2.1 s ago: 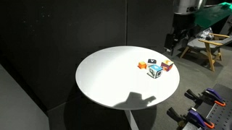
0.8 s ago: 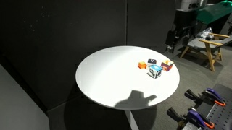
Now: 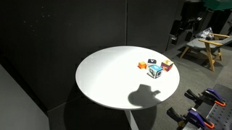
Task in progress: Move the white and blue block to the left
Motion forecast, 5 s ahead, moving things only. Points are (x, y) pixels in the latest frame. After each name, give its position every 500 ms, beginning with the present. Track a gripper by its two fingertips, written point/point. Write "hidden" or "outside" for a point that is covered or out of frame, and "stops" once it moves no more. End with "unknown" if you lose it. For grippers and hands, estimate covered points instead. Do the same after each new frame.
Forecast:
gripper: (187, 42)/(175, 45) (182, 41)/(170, 43) (172, 42)/(160, 44) (165, 42)/(155, 44) (162, 42)/(153, 45) (162, 42)/(153, 45) (163, 44)/(154, 47) (163, 47)/(155, 50) (166, 51)/(158, 54) (166, 55)/(159, 58) (165, 58)/(158, 61)

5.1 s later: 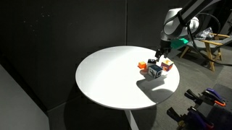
white and blue block: (155, 72) (155, 72) (155, 72) (155, 72) (155, 72) (155, 72) (155, 72) (155, 70) (154, 67) (153, 64) (151, 64)
gripper: (165, 58)/(158, 62) (164, 61)/(157, 65) (162, 63)/(155, 67) (161, 65)/(154, 68) (161, 66)/(154, 70) (161, 66)/(154, 70) (159, 68)/(155, 70) (157, 68)/(156, 69) (156, 64)/(155, 65) (155, 61)/(154, 61) (153, 61)/(152, 61)

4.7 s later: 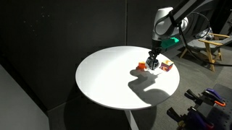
white and blue block: (153, 63) (150, 64) (148, 66) (146, 68) (147, 69) (147, 69) (147, 69) (146, 70) (144, 69) (141, 69) (140, 70)
gripper: (154, 60)/(153, 61) (152, 61)/(151, 62) (150, 63)/(149, 64) (148, 66)/(147, 66) (148, 66)/(149, 67) (148, 66)/(149, 67) (148, 66)/(149, 67) (148, 67)/(148, 67) (145, 65)/(146, 66) (143, 65)/(144, 66) (141, 65)/(143, 66)

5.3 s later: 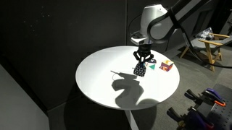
white and blue block: (140, 70) (139, 74) (138, 76) (137, 77) (135, 77) (135, 77) stops
gripper: (141, 65)/(143, 65) (141, 69)/(143, 69) (138, 72)/(140, 72) (136, 73)/(138, 73) (136, 73)/(137, 74) (136, 73)/(137, 73) (134, 72)/(138, 73) (132, 71)/(141, 73) (131, 70)/(142, 72) (134, 66)/(145, 70) (141, 63)/(149, 68)

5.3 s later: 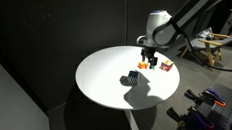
gripper: (144, 61)/(151, 68) (150, 60)/(153, 67) (155, 58)/(156, 65) (158, 55)/(157, 62) (158, 56)/(158, 63) (159, 57)/(158, 63) (166, 57)/(164, 63) (175, 57)/(170, 61) (183, 55)/(176, 59) (190, 50)/(182, 54) (192, 47)/(185, 50)

